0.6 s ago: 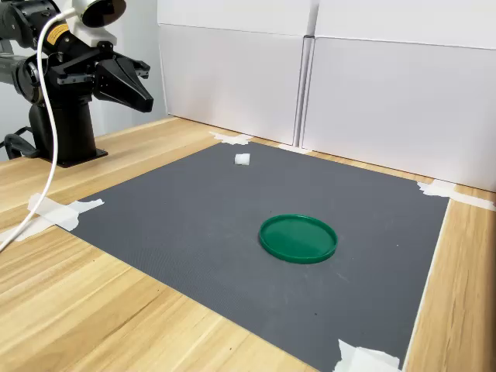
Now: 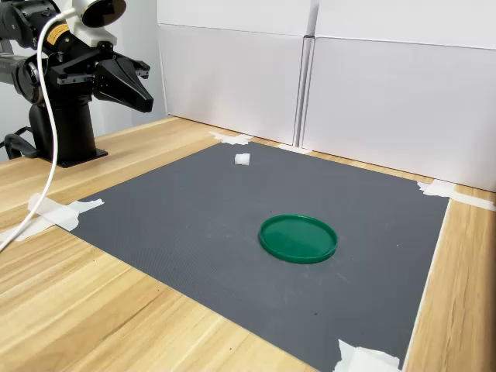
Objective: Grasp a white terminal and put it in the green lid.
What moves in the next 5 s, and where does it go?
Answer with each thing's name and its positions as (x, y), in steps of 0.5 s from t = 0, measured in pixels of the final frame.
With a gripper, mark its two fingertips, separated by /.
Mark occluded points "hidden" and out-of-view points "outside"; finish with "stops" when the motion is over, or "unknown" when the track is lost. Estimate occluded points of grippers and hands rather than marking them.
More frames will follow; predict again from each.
gripper: (149, 109)/(149, 109) (151, 93)/(151, 93) (172, 101)/(172, 101) (207, 101)/(207, 101) (260, 92)/(260, 92) (250, 99)/(251, 99) (241, 109)/(266, 107) (233, 129)/(260, 133) (228, 145)/(257, 154) (227, 154)/(251, 163) (232, 156)/(246, 162)

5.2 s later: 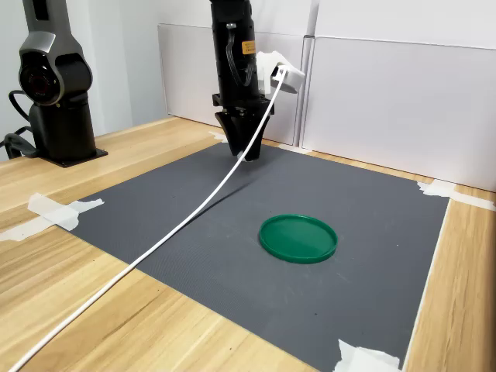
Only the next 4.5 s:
white terminal block: (245, 157) (281, 142) (281, 171) (281, 201) (284, 226) (294, 233) stops
gripper: (237, 154)/(250, 159) (278, 143)/(287, 145) (271, 193)/(277, 203) (277, 219)/(285, 232) (275, 216)/(285, 230) (295, 197)/(308, 211) (311, 15)/(309, 13) outside (158, 10)/(158, 10) (152, 77)/(152, 77)

